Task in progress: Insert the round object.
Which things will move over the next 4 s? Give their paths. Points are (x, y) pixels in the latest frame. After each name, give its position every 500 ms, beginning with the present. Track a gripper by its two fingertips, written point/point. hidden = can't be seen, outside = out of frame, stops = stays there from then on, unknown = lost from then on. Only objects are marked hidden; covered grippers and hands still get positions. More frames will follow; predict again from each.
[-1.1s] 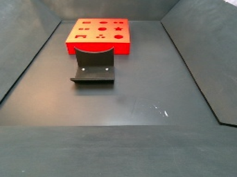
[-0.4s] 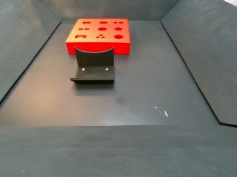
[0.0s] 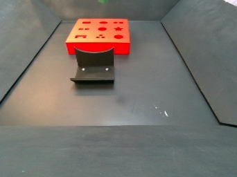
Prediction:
green cylindrical peg: (103, 0) (96, 2) (95, 5) (96, 8) (98, 11) (102, 16) (102, 16) (102, 21) (102, 27)
robot gripper: outside outside outside outside (92, 8)/(103, 8) (96, 12)/(107, 12) (96, 12)/(107, 12) (96, 17)/(107, 17) (97, 23)/(107, 23)

